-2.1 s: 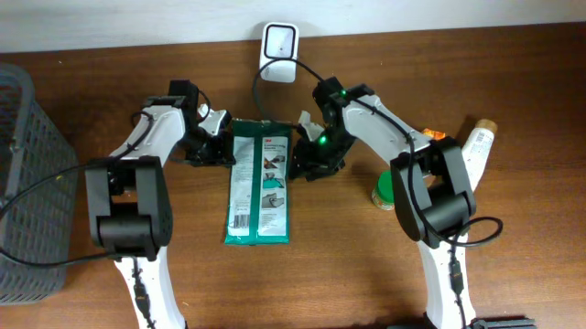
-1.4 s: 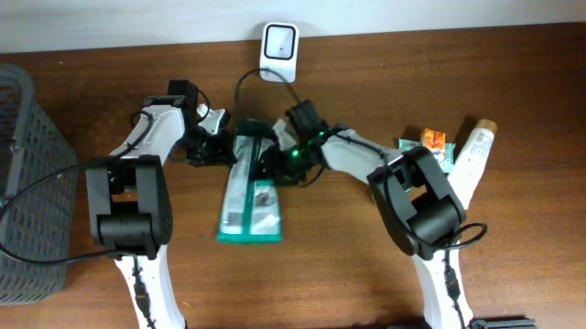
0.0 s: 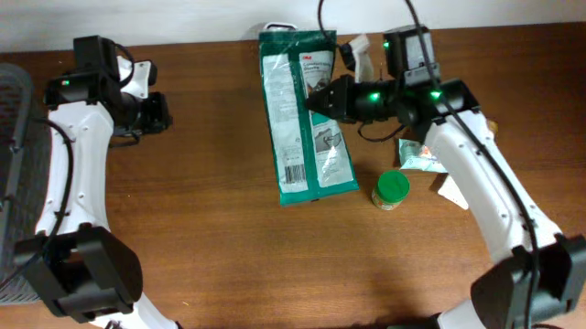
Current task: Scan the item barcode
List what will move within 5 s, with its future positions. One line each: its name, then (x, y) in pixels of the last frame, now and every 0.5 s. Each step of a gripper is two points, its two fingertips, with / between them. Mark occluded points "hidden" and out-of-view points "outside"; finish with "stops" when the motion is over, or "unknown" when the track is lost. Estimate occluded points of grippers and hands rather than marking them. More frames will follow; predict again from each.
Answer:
green 3M glove package: (307, 115) (303, 99) (303, 58) (282, 19) (274, 15) (256, 11) (273, 1) (376, 79) (456, 138) (443, 151) (437, 141)
robot's left gripper: (167, 122)/(170, 121) (144, 126)/(186, 118) stops
robot's right gripper: (309, 105)/(309, 105) (305, 88)/(305, 89) (310, 50)/(310, 50) (272, 10)/(272, 10) outside (256, 11)/(256, 10) outside (384, 71)/(384, 71) (456, 133)/(456, 133) (428, 139)/(467, 143) (434, 96)/(488, 89)

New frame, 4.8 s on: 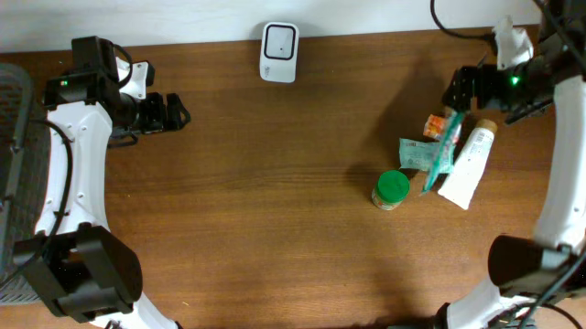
green 3M glove package: (445, 146) (425, 134) (413, 127) stops
robot's left gripper: (143, 126)/(186, 119) (143, 126)/(186, 119) (143, 126)/(186, 119) (143, 126)/(186, 119) (143, 126)/(186, 119) (143, 126)/(186, 119) (143, 126)/(186, 119) (122, 114)/(172, 109) (108, 162)/(168, 162) (133, 204)/(187, 204) (137, 212)/(189, 211)
robot's right gripper: (444, 98)/(492, 99) (434, 102)/(492, 93) (469, 90)/(546, 72) (421, 162)/(480, 150) (405, 192)/(456, 181) (399, 200)/(447, 191) stops

